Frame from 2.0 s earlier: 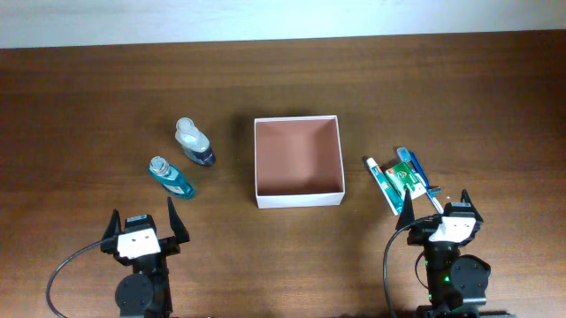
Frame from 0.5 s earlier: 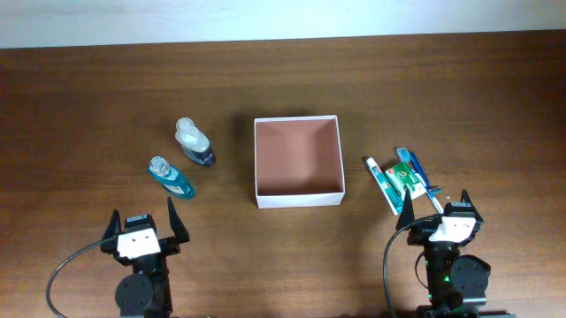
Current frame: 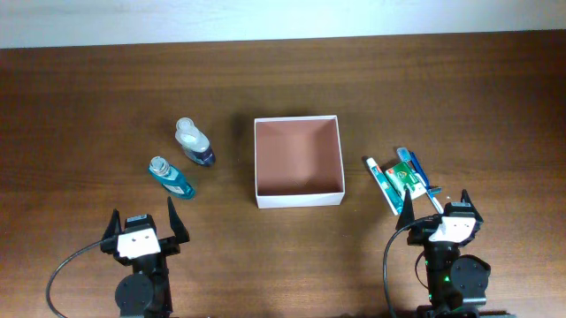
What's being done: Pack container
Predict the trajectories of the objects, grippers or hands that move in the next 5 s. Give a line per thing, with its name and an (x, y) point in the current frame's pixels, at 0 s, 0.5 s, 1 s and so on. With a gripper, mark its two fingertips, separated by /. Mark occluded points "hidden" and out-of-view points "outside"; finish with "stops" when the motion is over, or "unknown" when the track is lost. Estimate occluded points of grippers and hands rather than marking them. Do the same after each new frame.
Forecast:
robot's left gripper: (119, 210)/(168, 199) (119, 210)/(168, 199) (119, 210)/(168, 199) (119, 210)/(168, 199) (119, 210)/(168, 199) (119, 210)/(168, 199) (119, 210)/(168, 199) (119, 210)/(168, 199) (119, 210)/(168, 199) (119, 210)/(168, 199) (125, 197)/(177, 192)
robot's right gripper: (408, 191)/(456, 193) (408, 191)/(456, 192) (408, 191)/(456, 193) (408, 191)/(456, 193) (408, 191)/(456, 193) (408, 191)/(456, 193) (408, 191)/(456, 193) (408, 191)/(456, 192) (399, 194)/(445, 190) stops

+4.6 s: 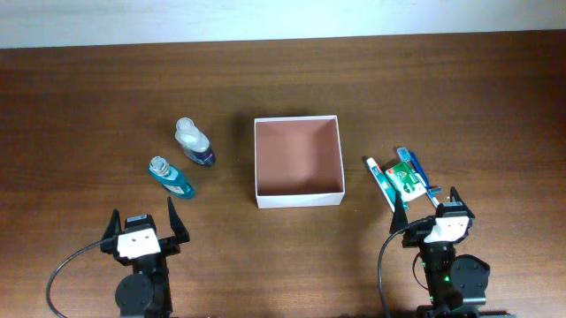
robot's left gripper: (119, 210)/(168, 199) (129, 196)/(181, 193) (93, 162)/(156, 162) (131, 168)/(184, 171) (130, 181)/(176, 167) (139, 172)/(173, 162) (139, 163)/(171, 158) (144, 160)/(174, 158) (149, 162)/(175, 161) (156, 160)/(169, 159) (153, 157)/(167, 156)

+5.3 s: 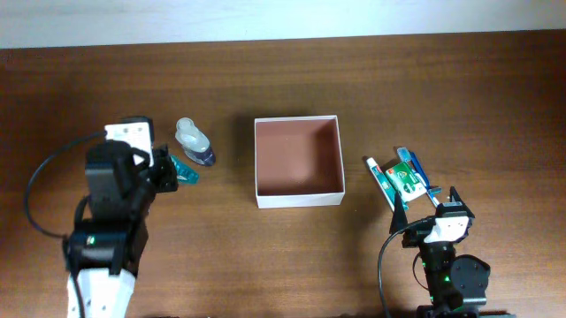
teal mouthwash bottle: (175, 167) (216, 158) (264, 146) hidden hidden hidden (267, 138) (267, 138) (264, 140) stops
robot's left gripper: (150, 149)/(164, 147) (181, 133)/(194, 135) (274, 117)/(284, 127) (281, 109)/(291, 118) (278, 111)/(286, 121) (274, 113)/(283, 123) (273, 114)/(281, 123) (272, 115)/(280, 124) (271, 118)/(280, 127) (263, 113)/(281, 131) (251, 108)/(273, 127)

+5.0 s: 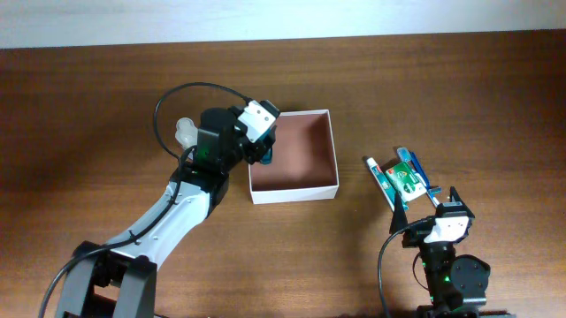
clear bottle with dark blue liquid: (195, 143) hidden (195, 143) (195, 143) (195, 143) (195, 143) (195, 143) (195, 143) (195, 143) (194, 142) (213, 151)
robot's left gripper: (251, 108)/(273, 127) (244, 92)/(270, 111) (176, 122)/(202, 121) (154, 132)/(177, 118) (165, 137)/(183, 121) (148, 110)/(183, 93) (165, 115)/(195, 101) (181, 130)/(198, 121) (183, 129)/(196, 122) (180, 124)/(191, 119) (199, 121)/(211, 117)

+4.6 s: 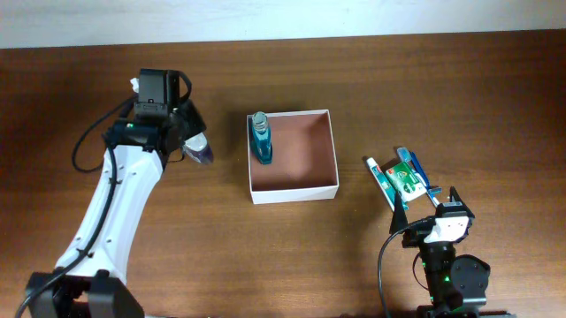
clear bottle with dark blue liquid: (194, 141) (217, 153) (241, 165) (256, 168) (260, 171) stops
robot's left gripper: (179, 124)/(190, 118) (204, 124)/(216, 120) (224, 136)/(238, 135) (248, 136)/(261, 137) (254, 138)/(267, 140) (256, 131)/(269, 132) (255, 136)/(268, 137) (258, 142)/(270, 143) (257, 147)/(270, 149) (253, 147)/(273, 149) (237, 135)/(258, 137)

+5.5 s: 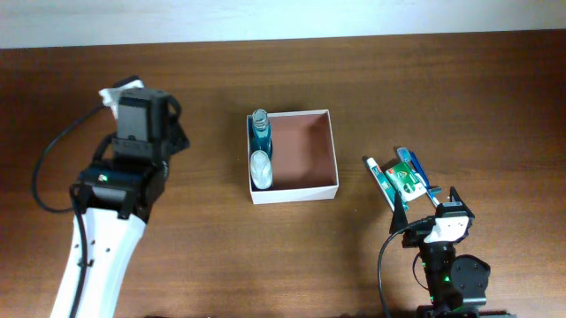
robot's left gripper: (145, 129)/(167, 119) (124, 148)/(168, 125) stops
robot's right gripper: (397, 194)/(444, 190) (398, 194)/(444, 190) (399, 194)/(445, 190) (392, 200)/(436, 196) (390, 165)/(433, 168) (372, 185)/(401, 182) (370, 184)/(385, 179) stops

